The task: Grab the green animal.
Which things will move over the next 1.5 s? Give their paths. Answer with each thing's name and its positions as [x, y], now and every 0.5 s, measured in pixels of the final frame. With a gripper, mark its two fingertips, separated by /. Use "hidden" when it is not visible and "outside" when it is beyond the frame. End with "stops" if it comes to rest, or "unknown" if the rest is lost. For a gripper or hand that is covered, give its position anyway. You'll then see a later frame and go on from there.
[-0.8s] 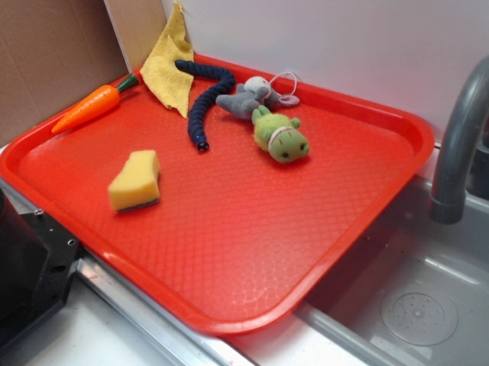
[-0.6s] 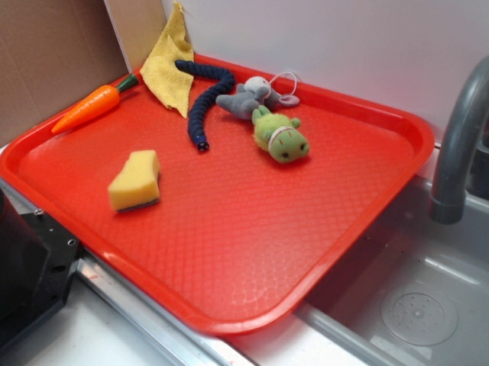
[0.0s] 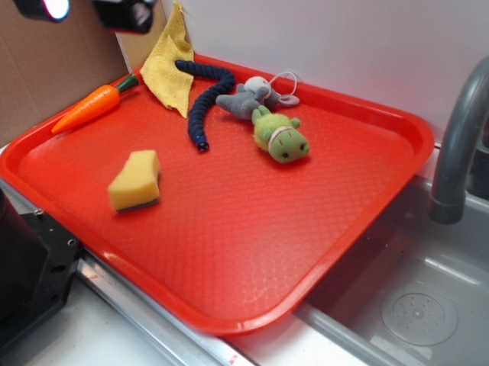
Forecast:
robot's right gripper: [56, 16]/[120, 25] [69, 16]/[138, 20] [149, 77]/[209, 71] [236, 115]/[297, 108]

